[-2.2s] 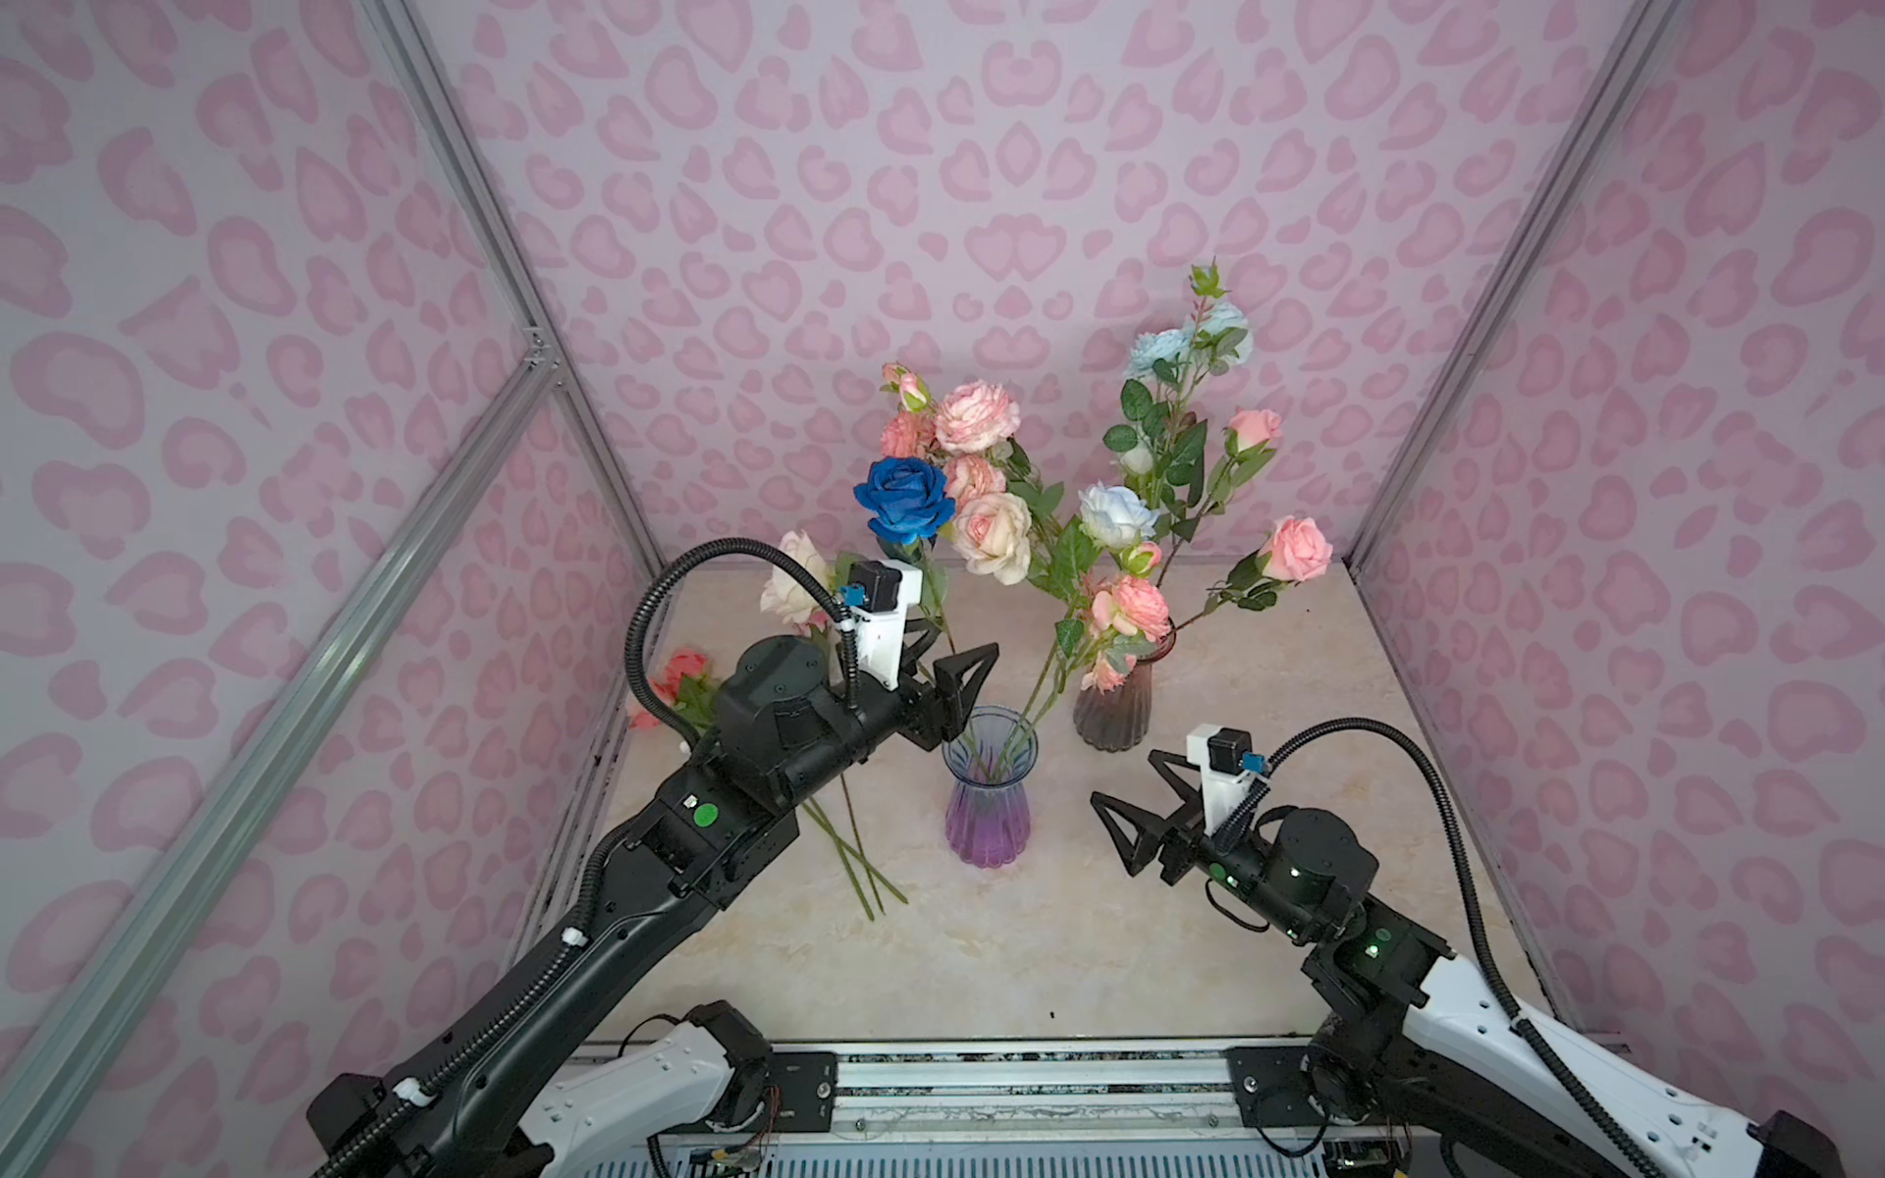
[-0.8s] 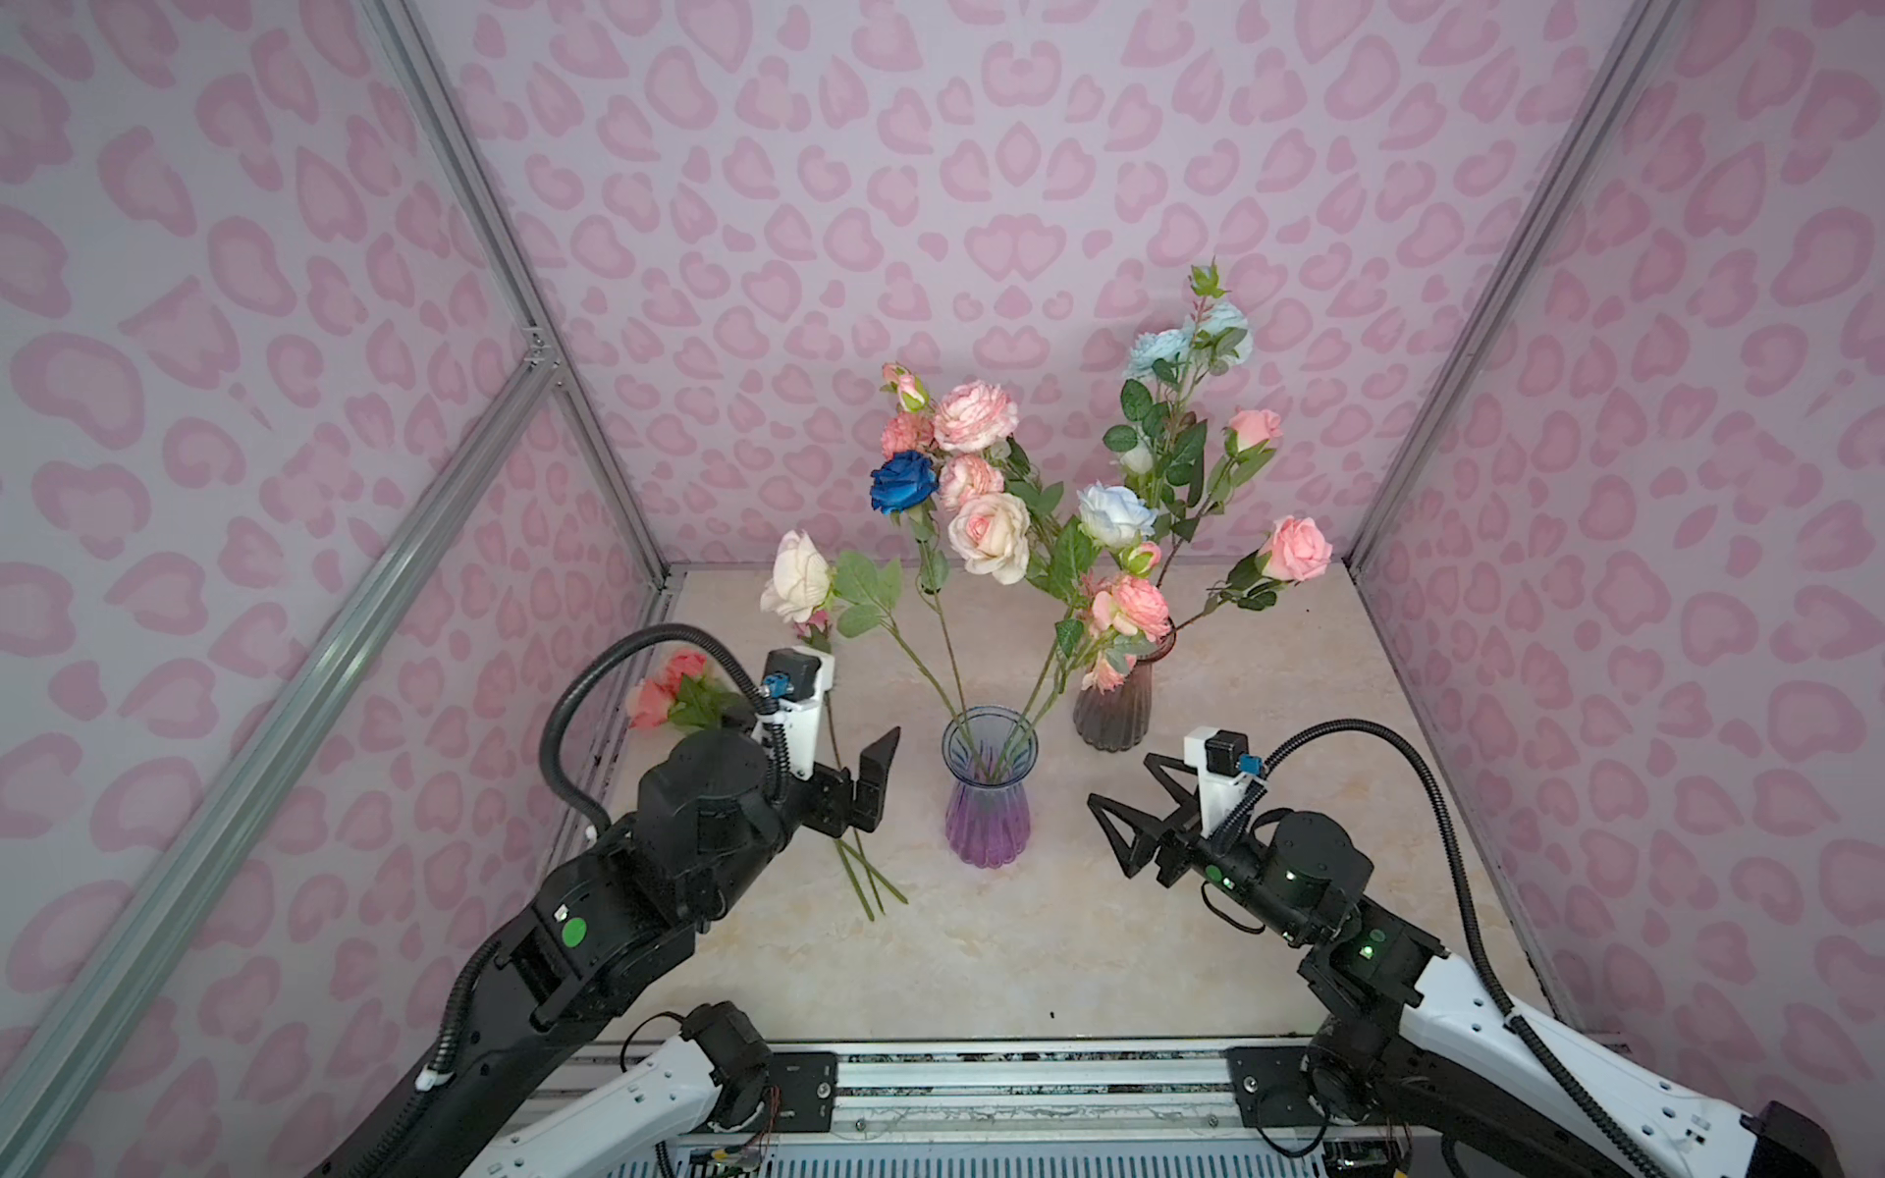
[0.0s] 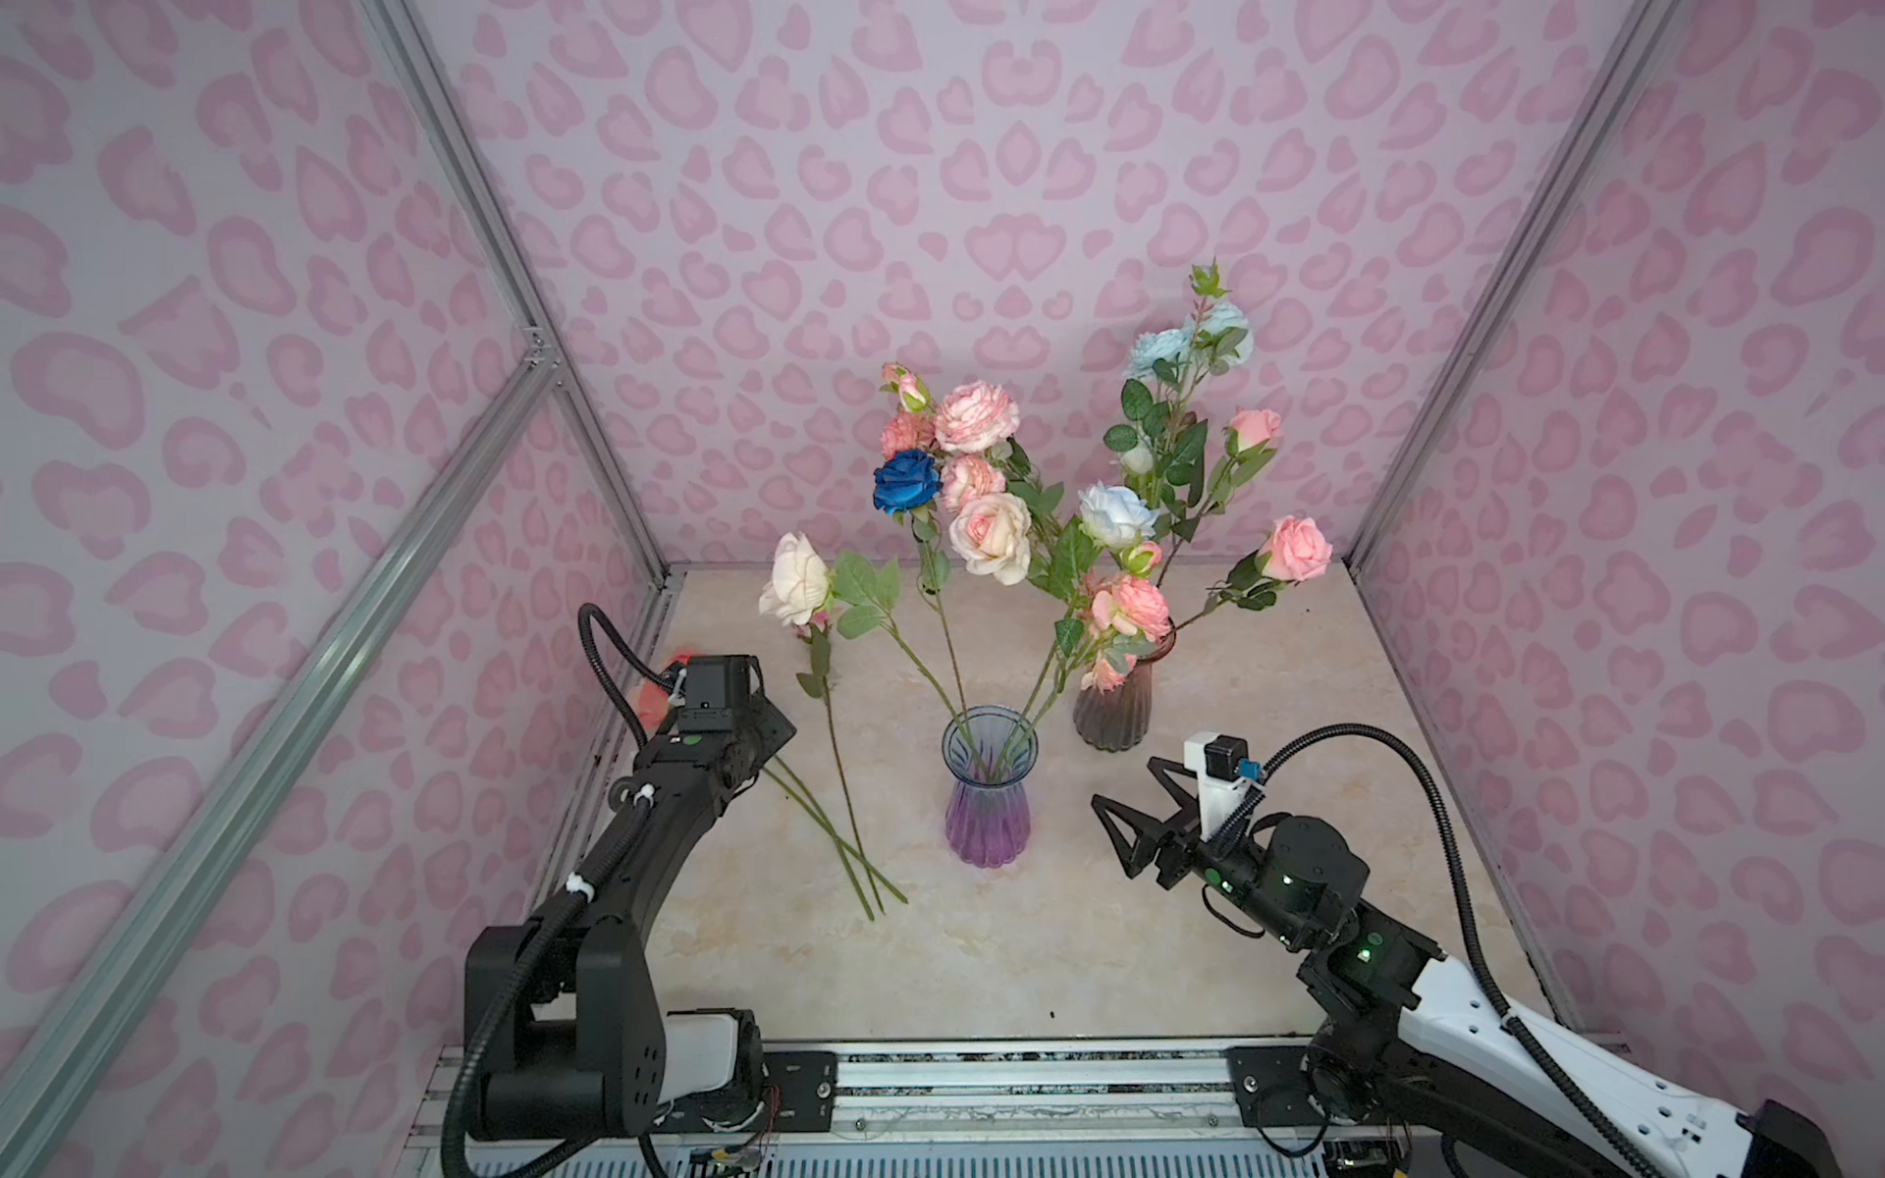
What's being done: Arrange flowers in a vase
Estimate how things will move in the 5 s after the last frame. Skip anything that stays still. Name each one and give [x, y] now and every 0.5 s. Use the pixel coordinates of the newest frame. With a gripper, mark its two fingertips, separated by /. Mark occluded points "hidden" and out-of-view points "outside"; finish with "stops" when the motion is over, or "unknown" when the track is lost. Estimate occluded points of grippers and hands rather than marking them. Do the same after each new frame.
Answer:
coral rose: [751, 754] [751, 754] [764, 739] [769, 693] [763, 601] [757, 508] [892, 499] [991, 584] [950, 637] [919, 643] [894, 647]
left gripper: [730, 716]/[786, 727] [730, 730]/[781, 724] [749, 716]/[777, 712] [769, 681]/[783, 679] [791, 616]/[805, 616] [813, 550]/[828, 552] [928, 552]/[941, 557] [1004, 603]/[1023, 613] [959, 636]/[1021, 653] [936, 649]/[1005, 670] [922, 660]/[990, 686]

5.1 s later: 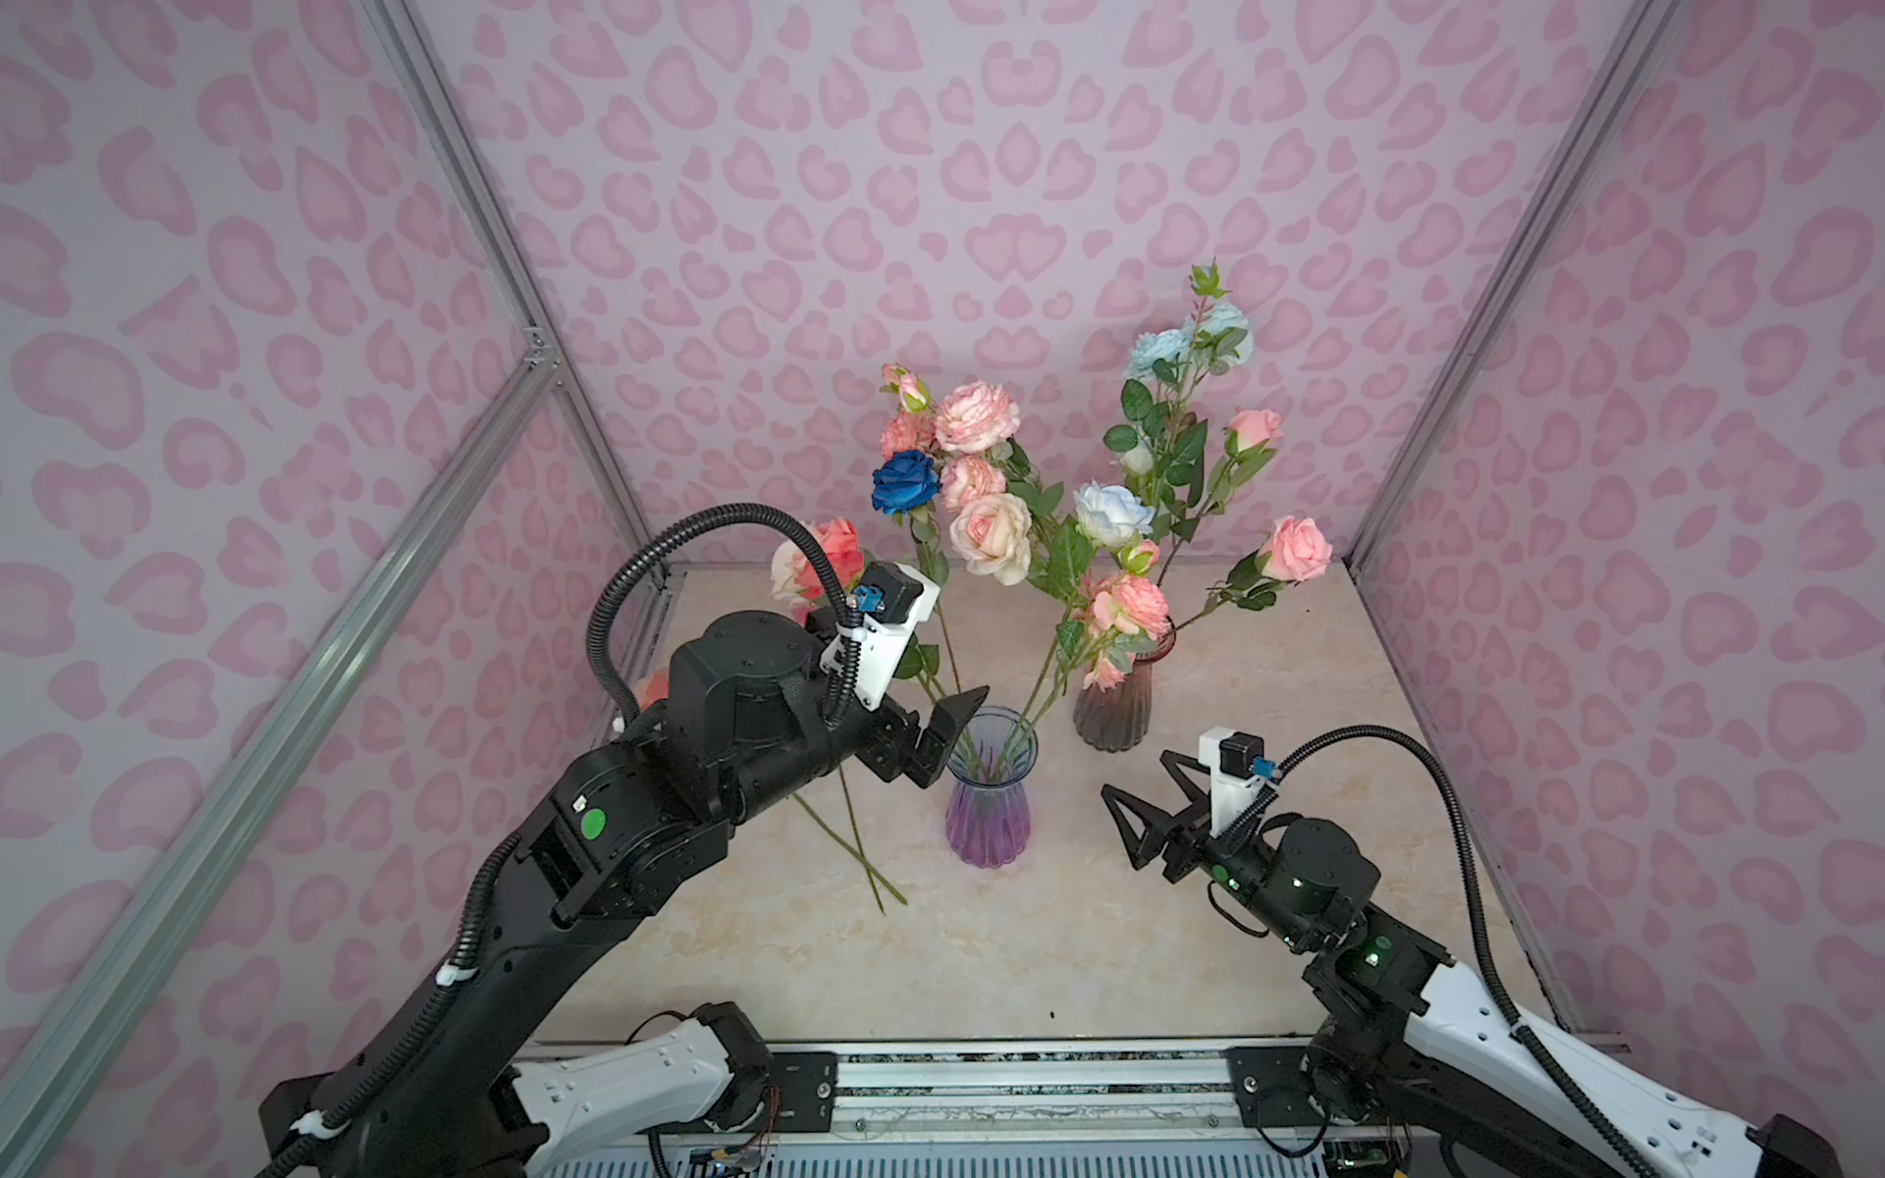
salmon pink rose: [745, 760] [745, 760] [745, 760] [745, 760] [745, 760] [750, 755] [730, 724] [698, 610] [699, 499] [938, 459] [1009, 465]
left gripper: [919, 663]/[987, 689] [720, 709]/[763, 711] [685, 734]/[732, 736] [715, 735]/[766, 735] [727, 757]/[766, 745] [737, 752]/[754, 745] [727, 722]/[739, 719] [721, 638]/[733, 638] [744, 561]/[757, 564] [956, 537]/[968, 542] [1018, 523]/[1029, 529]
right gripper: [1102, 786]/[1160, 751] [1095, 789]/[1156, 753] [1097, 791]/[1157, 756] [1104, 796]/[1165, 761] [1107, 801]/[1169, 766] [1110, 796]/[1169, 763] [1110, 795]/[1172, 763] [1079, 813]/[1133, 768] [1059, 823]/[1109, 770] [1081, 808]/[1137, 763] [1092, 804]/[1150, 763]

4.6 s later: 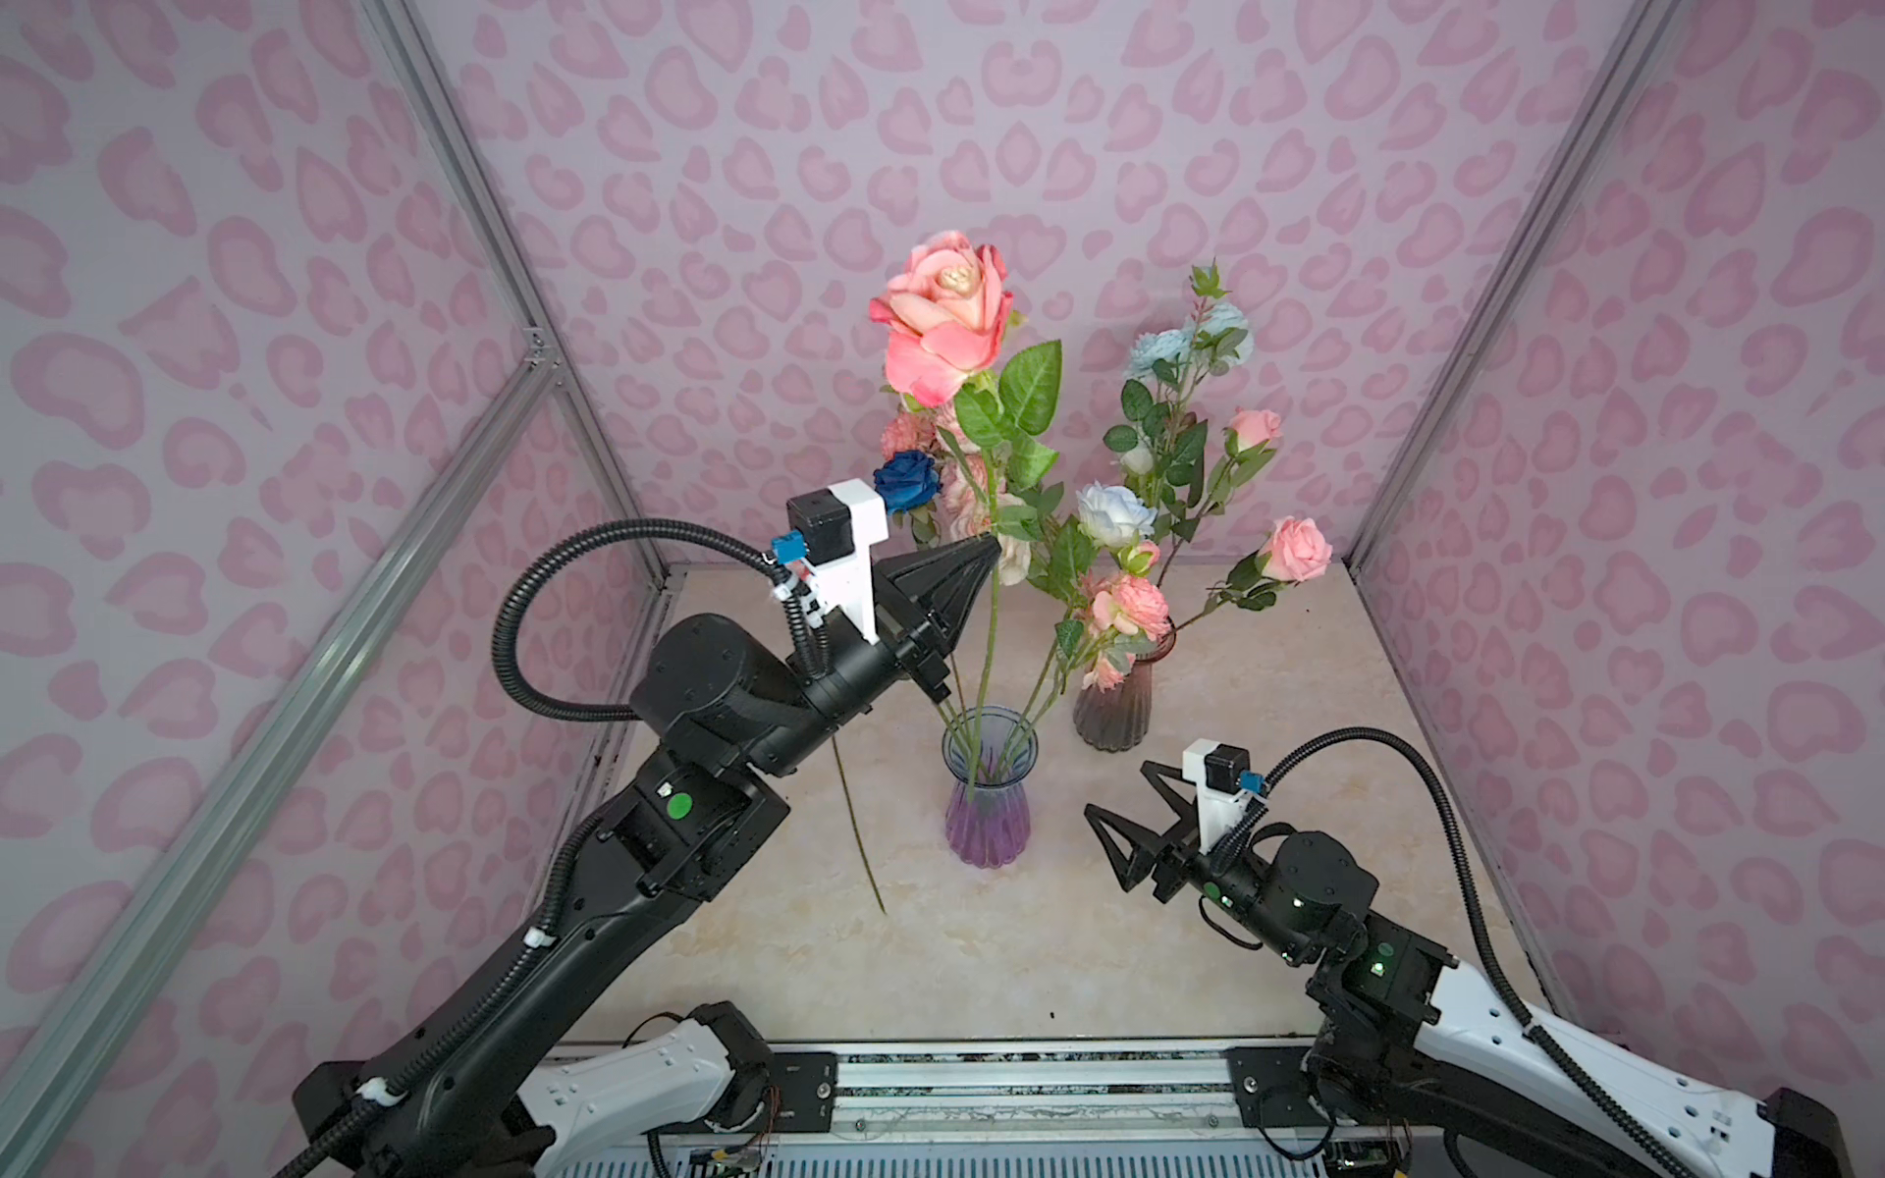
salmon pink rose: [978, 459] [1013, 465] [1016, 636] [1049, 636] stops
hot pink rose: [834, 736] [834, 736] [834, 736] [834, 736] [834, 736] [834, 736] [834, 736] [832, 736] [821, 726] [827, 659] [869, 579]
left gripper: [990, 536]/[1001, 542] [1022, 521]/[1034, 527] [1013, 589]/[1037, 601] [919, 586]/[981, 621] [716, 677]/[778, 666] [742, 671]/[798, 677] [798, 689]/[848, 689] [808, 701]/[843, 696] [802, 692]/[814, 689] [812, 634]/[825, 633] [866, 575]/[880, 577]

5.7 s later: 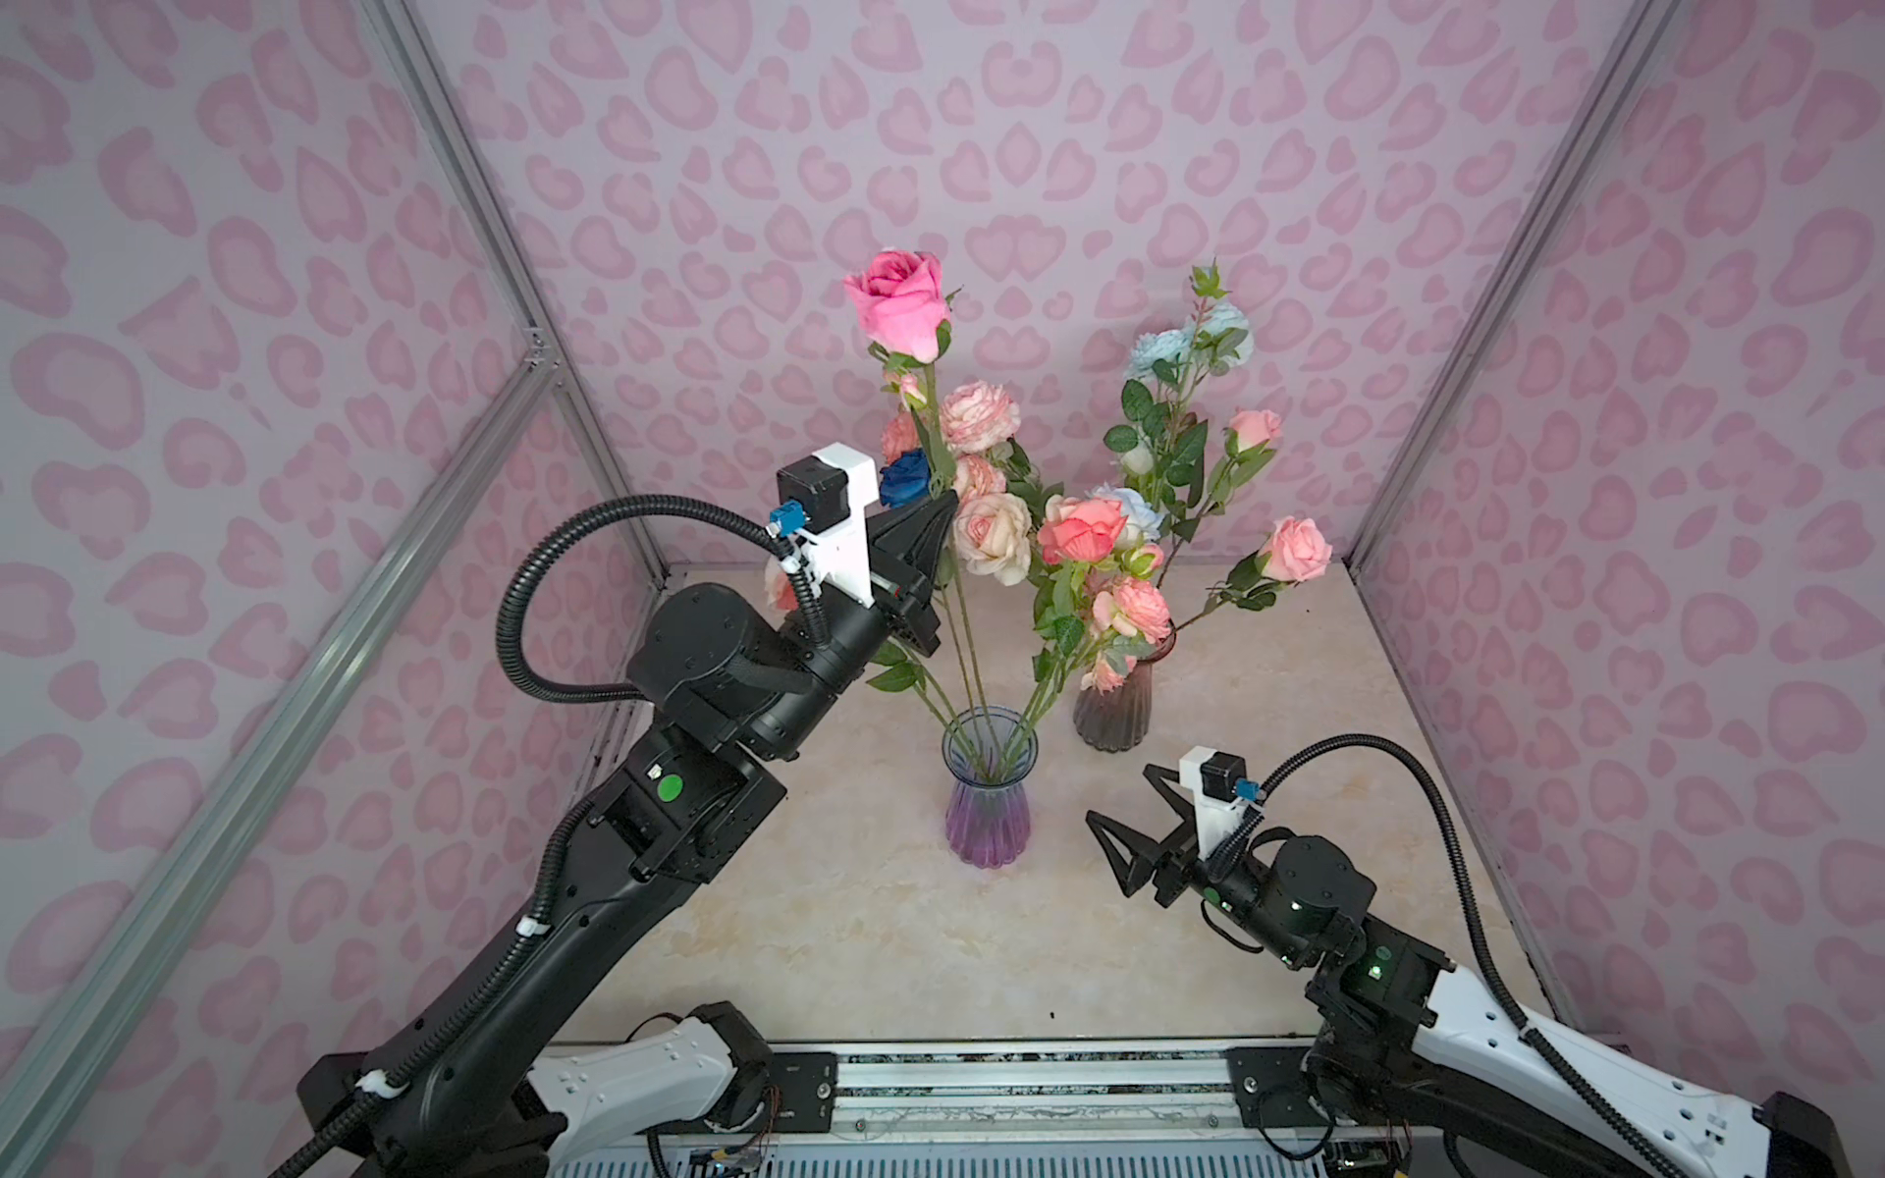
coral rose: [895, 651] [889, 655] [887, 657] [887, 657] [887, 657] [884, 648] [878, 618] stops
hot pink rose: [931, 462] [977, 576] [1013, 639] [1025, 650] [1025, 648] [1021, 646] [1009, 642] stops
left gripper: [946, 489]/[960, 495] [954, 535]/[983, 547] [922, 531]/[979, 556] [803, 594]/[866, 614] [697, 695]/[750, 697] [718, 714]/[771, 702] [703, 717]/[756, 705] [697, 711]/[777, 700] [687, 708]/[796, 697] [670, 725]/[769, 713] [662, 736]/[749, 726]
right gripper: [1087, 813]/[1143, 766] [1091, 813]/[1149, 770] [1084, 816]/[1143, 775] [1071, 820]/[1118, 792] [1052, 830]/[1080, 821] [1013, 852]/[1027, 848] [985, 844]/[998, 838] [999, 832]/[1012, 828] [1038, 811]/[1062, 809] [1171, 750]/[1244, 749] [1278, 706]/[1369, 706]

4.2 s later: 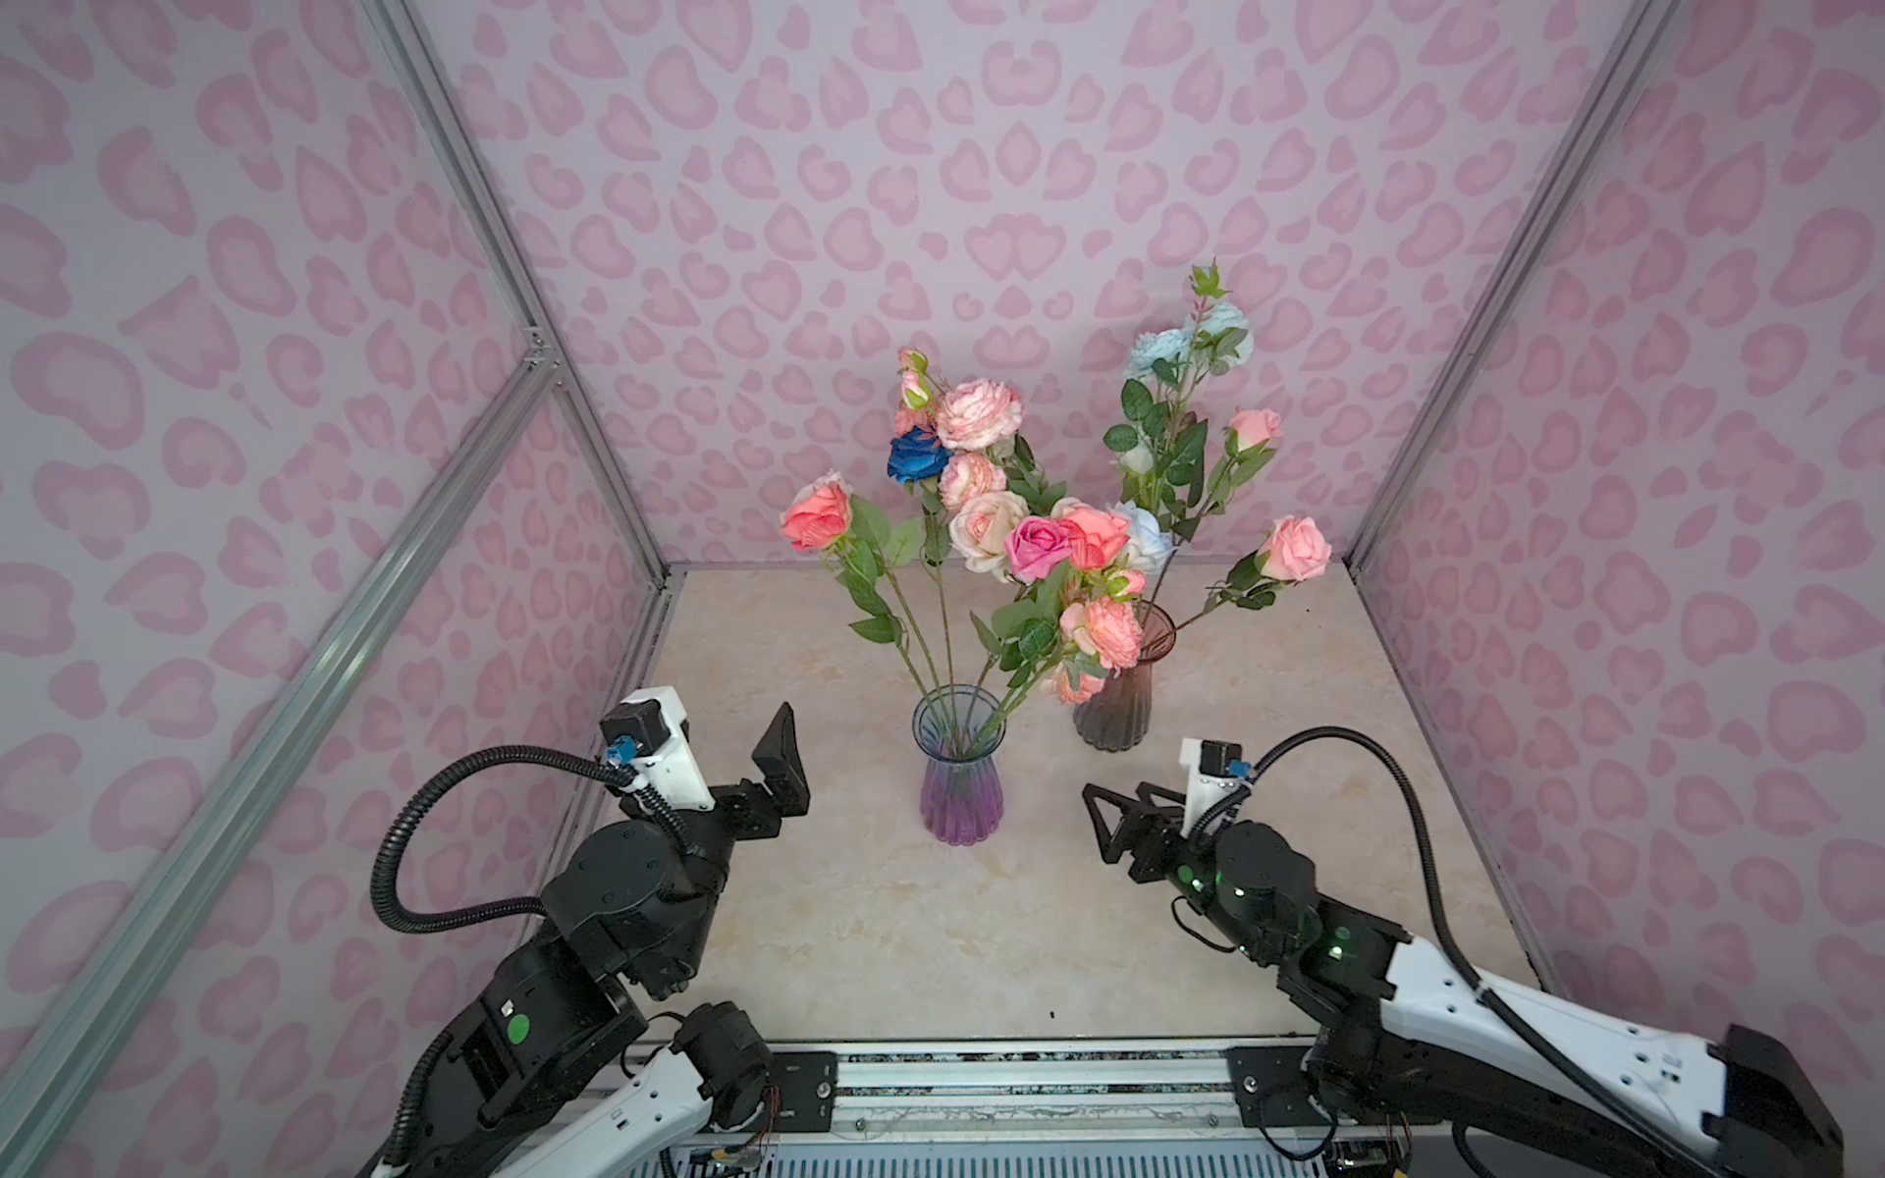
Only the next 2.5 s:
left gripper: [680, 713]/[789, 701] [664, 731]/[759, 719] [671, 731]/[755, 724] [705, 719]/[786, 715] stops
right gripper: [1084, 786]/[1140, 783] [1214, 732]/[1296, 731] [1281, 705]/[1368, 705] [1248, 715]/[1323, 712] [1234, 712]/[1310, 711] [1234, 707]/[1311, 707]

